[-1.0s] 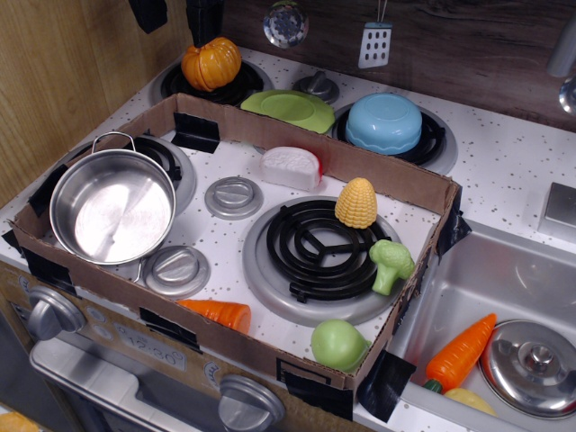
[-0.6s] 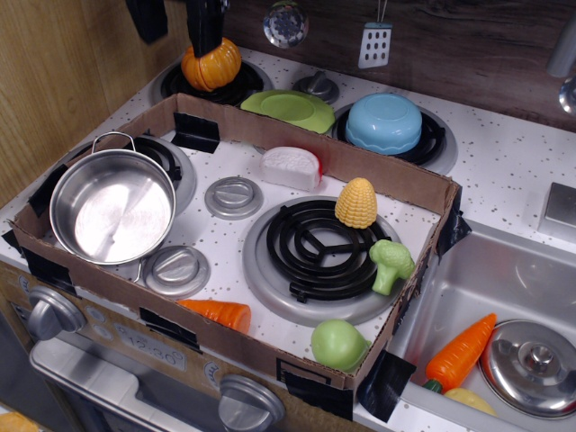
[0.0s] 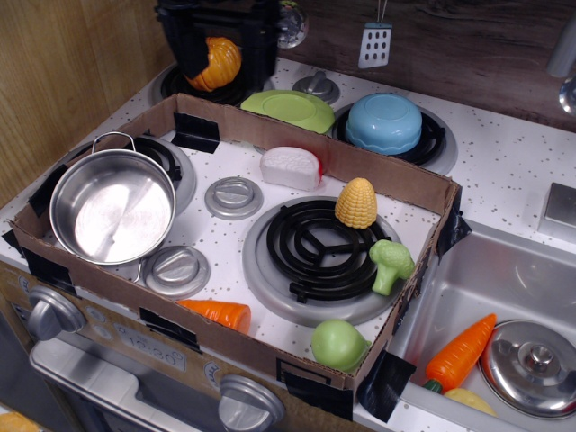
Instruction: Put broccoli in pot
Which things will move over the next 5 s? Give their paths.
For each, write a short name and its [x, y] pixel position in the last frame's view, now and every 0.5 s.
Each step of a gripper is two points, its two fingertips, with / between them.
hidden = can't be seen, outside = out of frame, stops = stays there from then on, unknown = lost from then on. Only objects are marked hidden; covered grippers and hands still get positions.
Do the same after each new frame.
green toy broccoli: [391, 265] [391, 265] [391, 265] [391, 265] [391, 265] [391, 265] [391, 265] [391, 265] [392, 265] [375, 222] [338, 161]
black robot gripper: [193, 77]/[256, 90] [243, 129]/[317, 140] [294, 170]/[370, 184] [311, 199]/[386, 213] [328, 227]/[400, 239] [332, 238]/[400, 245] [336, 249]/[400, 256] [360, 271]/[422, 277] [359, 265]/[404, 269] [343, 218]/[391, 226] [306, 156]/[355, 166]

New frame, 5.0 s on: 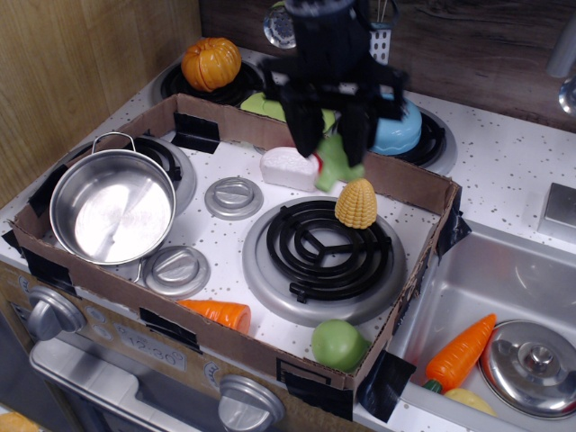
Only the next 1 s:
green toy broccoli: [338, 161] [223, 151] [117, 164]
black robot gripper: [306, 156]/[355, 166] [198, 147]/[241, 157] [87, 158]/[133, 172]

